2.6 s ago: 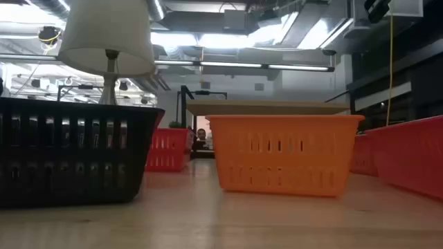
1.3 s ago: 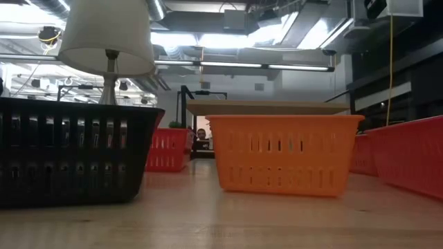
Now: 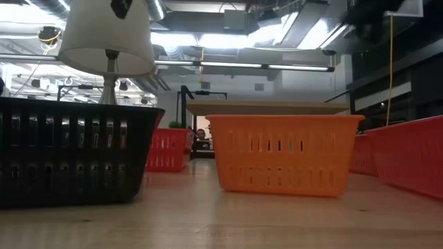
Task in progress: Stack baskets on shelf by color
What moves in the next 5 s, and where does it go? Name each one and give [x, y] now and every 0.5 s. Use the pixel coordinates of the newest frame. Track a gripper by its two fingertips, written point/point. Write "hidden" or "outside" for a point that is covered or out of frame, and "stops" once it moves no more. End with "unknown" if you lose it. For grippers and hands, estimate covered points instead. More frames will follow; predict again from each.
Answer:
red plastic basket: [382, 155] [382, 155] [382, 155] [382, 155] [382, 155] [382, 155] [355, 108] [321, 50] [292, 16] [286, 50] [307, 82]
robot's right gripper: [342, 28]/[342, 29] [368, 32]/[368, 33] [381, 92]/[391, 97] [380, 135]/[395, 139] [384, 137]/[399, 140] [392, 153]/[407, 153] [390, 152]/[391, 152] [324, 73]/[324, 73] [299, 5]/[299, 5] [285, 55]/[285, 55] [319, 81]/[320, 81]

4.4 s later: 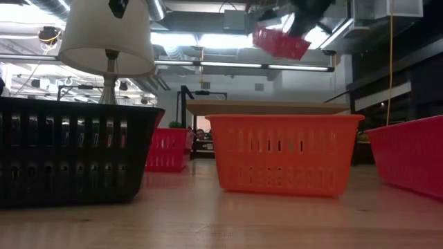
red plastic basket: [281, 42] [306, 80] [314, 87] [311, 91] [308, 91] [308, 91] [308, 91] [312, 91] stops
robot's left gripper: outside outside outside outside outside outside outside outside outside outside [168, 6]/[168, 6]
robot's right gripper: [288, 43]/[288, 43] [317, 82]/[317, 82] [324, 90]/[325, 91] [322, 93]/[325, 94] [317, 84]/[320, 85] [290, 71]/[292, 72] [265, 90]/[267, 92] [276, 96]/[279, 97] [268, 71]/[270, 73] [323, 11]/[323, 15] [340, 14]/[340, 19]

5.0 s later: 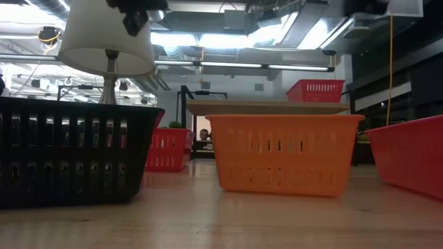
black plastic basket: hidden hidden hidden hidden hidden [244, 83] [247, 39] [260, 74] [262, 77] [267, 83] [268, 86]
robot's left gripper: [168, 6]/[168, 6] outside [149, 5]/[149, 5] [150, 6]/[150, 6] [150, 6]/[150, 6] [150, 7]/[150, 7] [150, 7]/[150, 7] [150, 7]/[150, 7] [150, 7]/[150, 7] [152, 10]/[152, 10] [152, 10]/[152, 10]
robot's right gripper: [340, 14]/[340, 19] [278, 80]/[278, 82] [269, 112]/[265, 117] [272, 141]/[264, 139] [263, 147]/[262, 146] [265, 59]/[264, 59] [267, 28]/[267, 28] [269, 64]/[269, 64] [268, 52]/[268, 52] [277, 79]/[277, 79] [276, 81]/[276, 81]

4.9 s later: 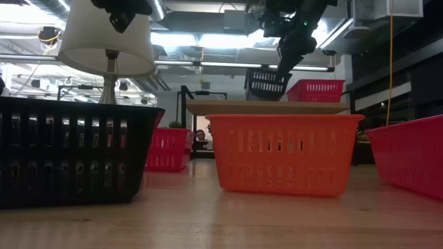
robot's left gripper: [152, 10]/[152, 10] [152, 10]/[152, 10] [152, 10]/[152, 10] [152, 10]/[152, 10] [152, 10]/[152, 10] [168, 10]/[167, 9] [214, 36]/[212, 29] [262, 107]/[262, 102] [274, 76]/[271, 66] [275, 88]/[275, 79] [276, 134]/[277, 132]
robot's right gripper: [276, 81]/[276, 81] [278, 82]/[278, 82] [280, 82]/[279, 82] [282, 83]/[282, 82] [281, 76]/[280, 75] [317, 27]/[316, 29] outside [373, 7]/[371, 11] [375, 22]/[373, 24] stops

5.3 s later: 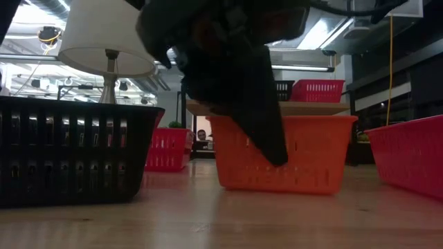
orange plastic basket: [280, 154] [265, 33] [231, 32] [221, 76] [222, 87] [217, 89] stops
robot's left gripper: [274, 158]/[275, 159] [265, 19]/[265, 19] [224, 30]/[224, 30] [222, 74]/[222, 74] [225, 85]/[225, 85] [220, 88]/[220, 87] [219, 76]/[219, 76] [178, 50]/[177, 47] [127, 55]/[125, 53] [141, 82]/[139, 81] [144, 94]/[143, 94]
robot's right gripper: [376, 22]/[374, 25] [374, 23]/[371, 25] [374, 23]/[371, 25] [373, 23]/[371, 25] [373, 23]/[371, 25] [374, 23]/[371, 25] [374, 23]/[371, 25] [374, 23]/[371, 25] [362, 14]/[360, 17] [365, 34]/[363, 37] [374, 43]/[373, 46]

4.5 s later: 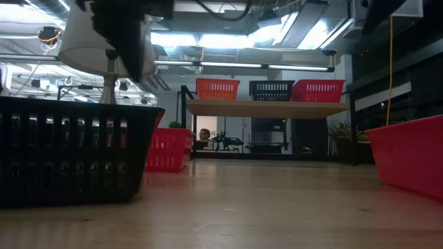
red plastic basket: [159, 149] [161, 150] [163, 150] [182, 151] [269, 153] [322, 154] stops
robot's left gripper: [141, 82]/[139, 81] [144, 94]/[143, 94] [151, 116]/[151, 116] [228, 137]/[229, 137] [215, 87]/[214, 84] [85, 88]/[82, 88] [38, 144]/[33, 146] [183, 102]/[182, 101] [156, 89]/[152, 88] [161, 77]/[157, 77] [131, 70]/[127, 69]
robot's right gripper: [365, 34]/[363, 37] [374, 43]/[373, 46] [395, 39]/[393, 43] [400, 37]/[398, 42] [408, 36]/[406, 41] [404, 36]/[402, 42] [403, 37]/[401, 42] [402, 36]/[400, 41] [368, 6]/[365, 14] [340, 36]/[339, 41] [350, 75]/[348, 78]

